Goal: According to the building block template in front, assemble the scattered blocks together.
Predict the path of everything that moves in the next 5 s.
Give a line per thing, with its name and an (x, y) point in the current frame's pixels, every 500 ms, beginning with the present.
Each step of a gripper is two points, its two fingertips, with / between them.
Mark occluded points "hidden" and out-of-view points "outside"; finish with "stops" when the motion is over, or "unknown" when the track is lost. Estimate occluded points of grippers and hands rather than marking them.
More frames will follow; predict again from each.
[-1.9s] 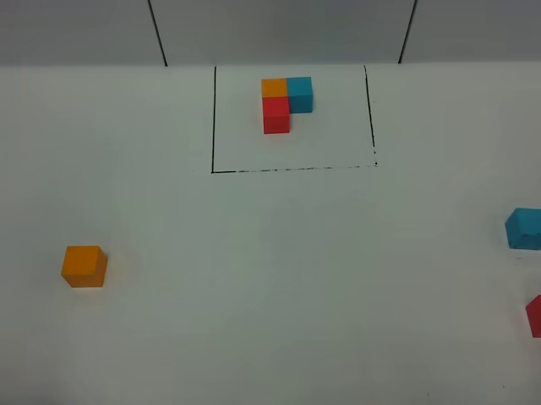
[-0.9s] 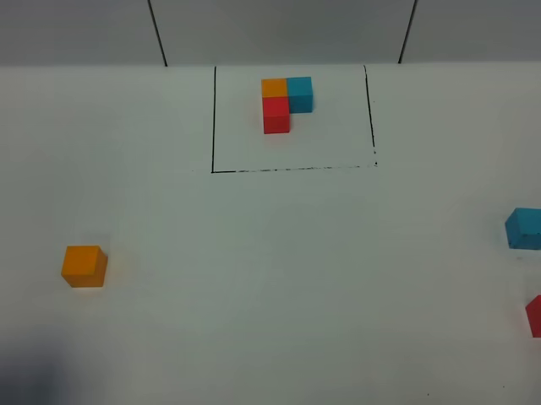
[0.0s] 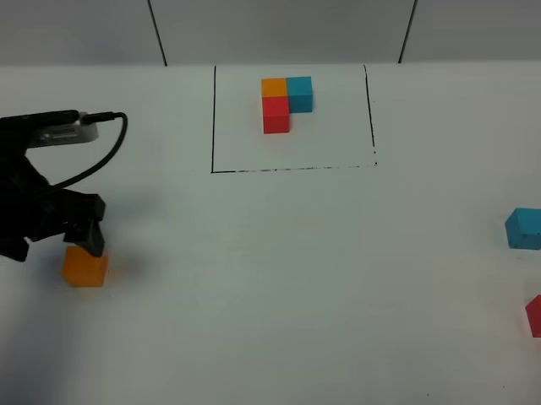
orange block: (85, 267) (85, 267) (85, 267) (96, 259) (116, 247) (135, 234) (168, 220) (212, 204) (259, 195) (283, 193) (288, 192)
left gripper: (20, 259)/(97, 255) (19, 267)/(96, 261) (29, 279)/(104, 273) (56, 274)/(119, 269) (88, 261)/(134, 260) (121, 249)/(150, 250) (158, 235)/(178, 238) (198, 218)/(214, 224) (243, 208)/(257, 217) (266, 206)/(278, 216) (271, 205)/(282, 216)

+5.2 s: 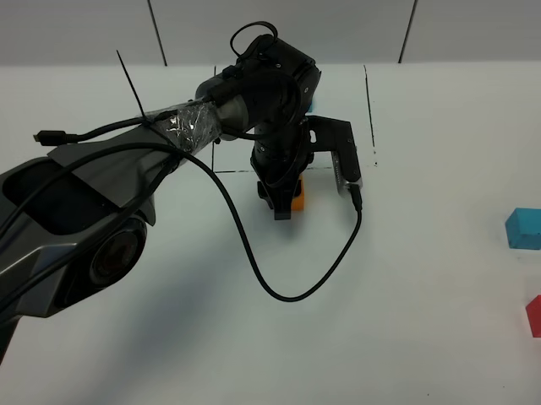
left gripper: (274, 205)/(284, 216) (258, 169)/(269, 178) (241, 132)/(254, 140) (228, 103)/(242, 110) outside outside outside outside outside outside outside

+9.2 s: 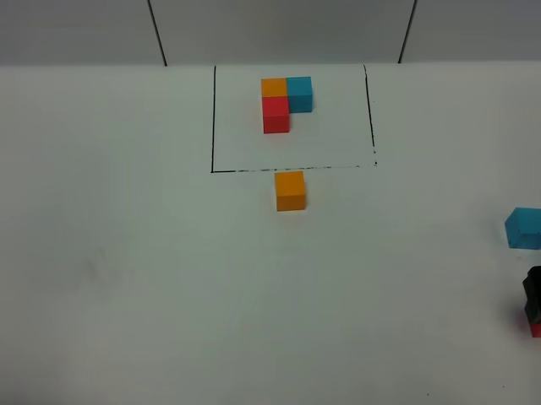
red block: (539, 316) (539, 316) (539, 316) (539, 317) (514, 306) (437, 282) (351, 262) (317, 239) (306, 233) (296, 230) (288, 226)
right gripper: (533, 321)/(539, 319) (530, 324)/(539, 323) (527, 328)/(539, 326) (527, 331)/(539, 329) (505, 321)/(525, 319) (419, 299)/(460, 296) (332, 277)/(371, 272) (298, 255)/(339, 246) (287, 250)/(327, 241) (277, 245)/(316, 238) (269, 240)/(307, 235)

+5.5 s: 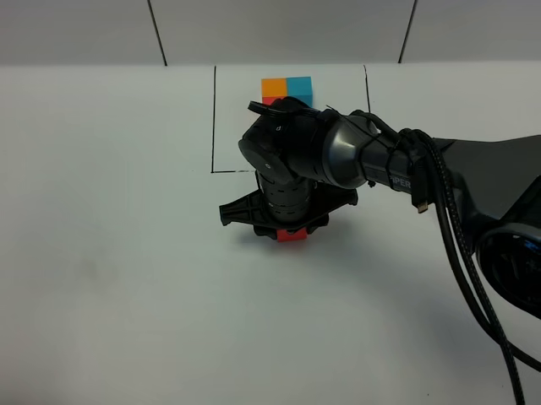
blue block: hidden hidden hidden hidden hidden (527, 229) (527, 229) (527, 229) (527, 229) (525, 228) (490, 216)
right gripper: (273, 236)/(310, 231) (276, 232)/(313, 227) (277, 232)/(314, 226) (277, 231)/(314, 227) (273, 222)/(330, 214) (297, 211)/(375, 200) (428, 211)/(502, 204) (500, 222)/(539, 216) (501, 239)/(539, 233) (504, 246)/(537, 238) (477, 234)/(493, 244)

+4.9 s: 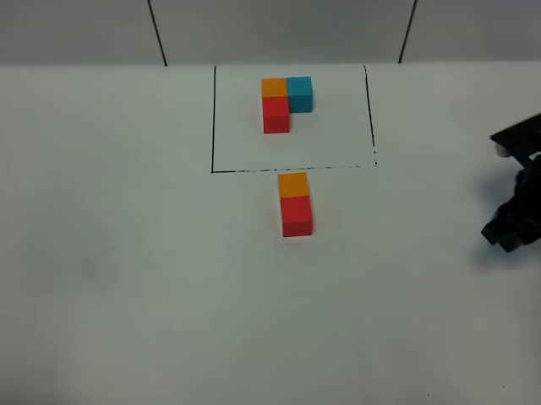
blue block: (510, 223) (386, 183) (350, 187) (335, 187) (327, 189) (324, 190) stops
right gripper: (492, 240)/(510, 250) (395, 199)/(406, 216) (361, 197)/(375, 211) (347, 199)/(360, 213) (339, 202)/(352, 215) (335, 203)/(347, 217) (332, 205)/(343, 218) (329, 206)/(338, 219) (353, 155)/(371, 155) outside outside

